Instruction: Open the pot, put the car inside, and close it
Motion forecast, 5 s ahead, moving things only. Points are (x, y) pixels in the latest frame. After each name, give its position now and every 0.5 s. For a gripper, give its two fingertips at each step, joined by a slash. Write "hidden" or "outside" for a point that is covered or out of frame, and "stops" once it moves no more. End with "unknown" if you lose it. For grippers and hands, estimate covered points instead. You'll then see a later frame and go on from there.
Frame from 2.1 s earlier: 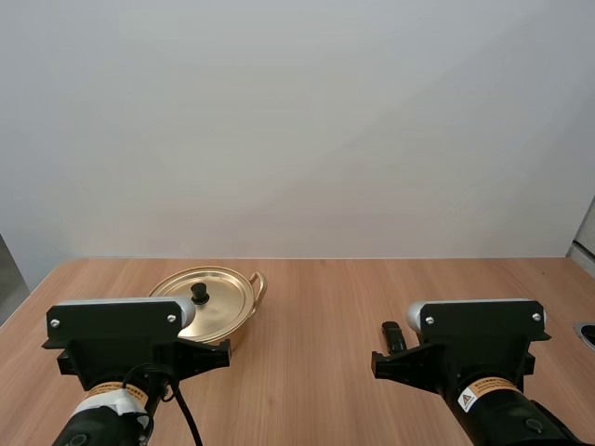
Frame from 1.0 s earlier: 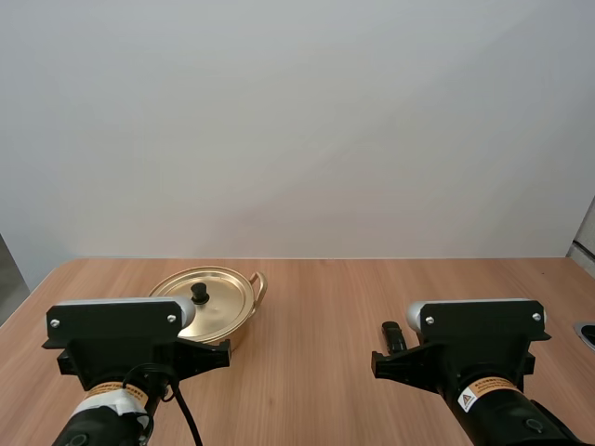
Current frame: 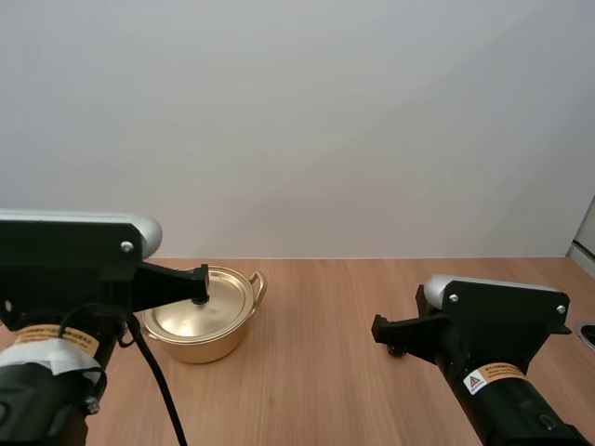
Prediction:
gold pot lid with black knob: (200, 304) (200, 304) (200, 304) (200, 304) (200, 304) (200, 304) (200, 304) (200, 304) (200, 304) (199, 294) (197, 243)
robot's left gripper: (134, 229)/(134, 229) (86, 162)/(86, 162) (122, 157)/(122, 157) (167, 190)/(167, 190) (187, 224)/(192, 226) (180, 249)/(219, 262) (184, 261)/(218, 274) (183, 282)/(216, 296) (185, 285)/(216, 298) (192, 288)/(209, 295) (194, 287)/(207, 293)
robot's right gripper: (424, 299)/(424, 299) (459, 209)/(459, 209) (465, 212)/(465, 212) (462, 243)/(462, 243) (459, 245)/(459, 245) (452, 251)/(452, 251) (451, 257)/(451, 257) (447, 258)/(447, 258) (445, 264)/(445, 264) stops

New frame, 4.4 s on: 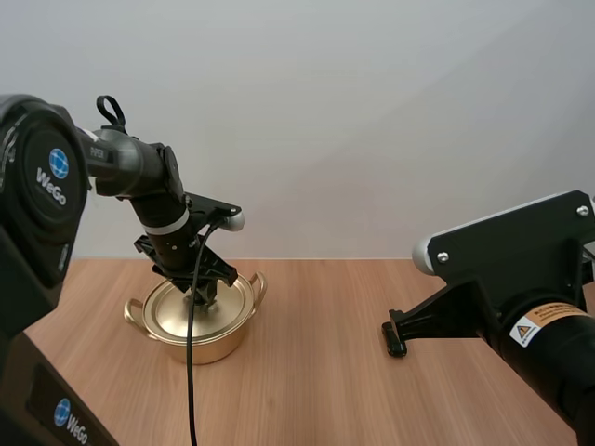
gold pot lid with black knob: (200, 304) (198, 253) (196, 203) (186, 139) (147, 39) (131, 22) (119, 14) (110, 9) (101, 4) (93, 0) (92, 0)
robot's left gripper: (188, 286)/(213, 297) (194, 288)/(207, 294) (194, 250)/(209, 256) (177, 123)/(197, 130) (109, 4)/(144, 13) outside outside outside outside outside outside
robot's right gripper: (445, 264)/(445, 264) (446, 264)/(446, 264) (445, 266)/(445, 266) (442, 264)/(442, 264) (438, 231)/(438, 231) (413, 253)/(413, 253) (393, 264)/(393, 264) (379, 287)/(400, 277) (374, 297)/(404, 286) (377, 320)/(407, 310) (377, 339)/(406, 329)

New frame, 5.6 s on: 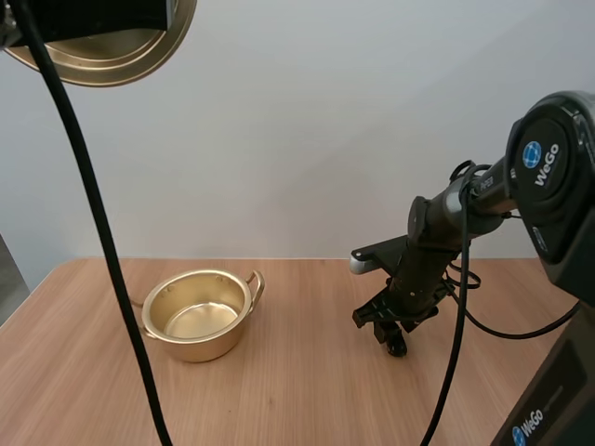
black toy car: (394, 339) (394, 326) (394, 294) (323, 273) (253, 253) (210, 266) (200, 308) (190, 312) (204, 313) stops
robot's right gripper: (379, 339)/(406, 329) (384, 344)/(401, 338) (383, 301)/(400, 294) (326, 224)/(343, 214) (228, 228)/(244, 214) (203, 273)/(218, 260) (184, 329)/(194, 312) (183, 322)/(191, 304) (204, 326)/(212, 309) (195, 321)/(210, 297) (187, 260)/(206, 234)

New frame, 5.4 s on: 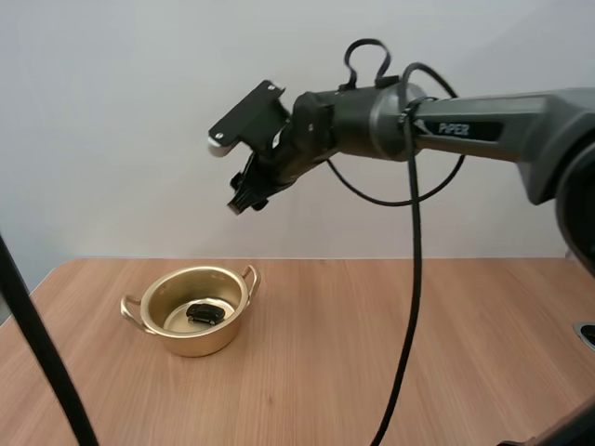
gold pot lid with black knob: hidden (67, 0) (98, 70) (133, 153) (157, 212) (181, 272) (188, 288) (190, 295) (192, 301) stops
robot's left gripper: outside outside (53, 11)/(95, 22) (136, 192)/(159, 200) (168, 235)/(186, 240) (179, 266)/(195, 271) (187, 277)/(202, 283) (188, 282)/(203, 288) (190, 287)/(204, 292) (180, 282)/(215, 295) (182, 178)/(226, 188)
robot's right gripper: (241, 199)/(271, 170) (379, 100)/(382, 99) outside (451, 15)/(451, 15) (463, 15)/(463, 15) (463, 15)/(463, 15) (468, 16)/(468, 16) (468, 16)/(468, 16) (468, 18)/(468, 18) (468, 18)/(468, 18) (456, 53)/(456, 53)

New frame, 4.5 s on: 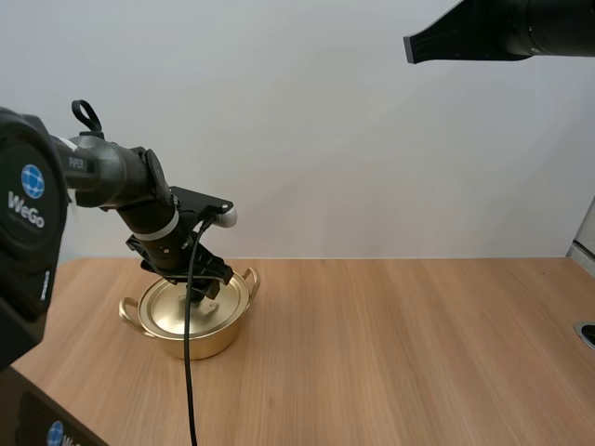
robot's left gripper: (180, 282)/(215, 295) (182, 178)/(226, 188) (120, 65)/(187, 74) (106, 128)/(185, 139) (89, 183)/(163, 191) (120, 238)/(121, 238) (144, 270)/(145, 270) (161, 306)/(161, 306) (166, 316)/(166, 316) stops
robot's right gripper: (468, 18)/(468, 18) (456, 53)/(456, 53) (444, 80)/(444, 80) (444, 78)/(444, 78) (458, 78)/(458, 78) (459, 82)/(459, 82) (459, 96)/(459, 96) (456, 104)/(456, 104) (453, 105)/(453, 105) (451, 106)/(451, 106) (457, 107)/(457, 107)

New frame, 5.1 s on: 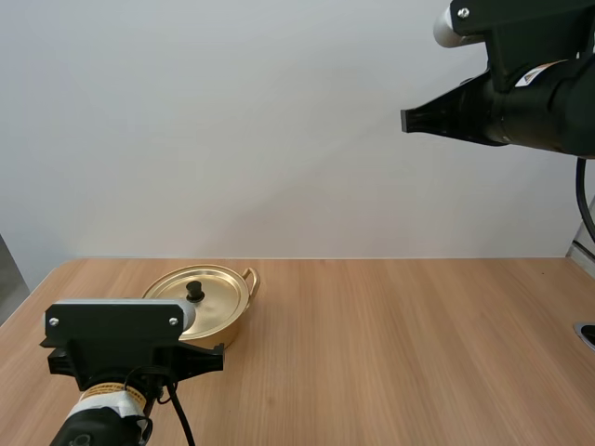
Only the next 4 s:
robot's right gripper: (458, 107)/(458, 107) (458, 109)/(458, 109) (458, 112)/(458, 112) (424, 155)/(424, 155) (420, 224)/(420, 224) (421, 270)/(421, 270) (427, 307)/(427, 307) (428, 330)/(428, 330) (428, 330)/(428, 330)

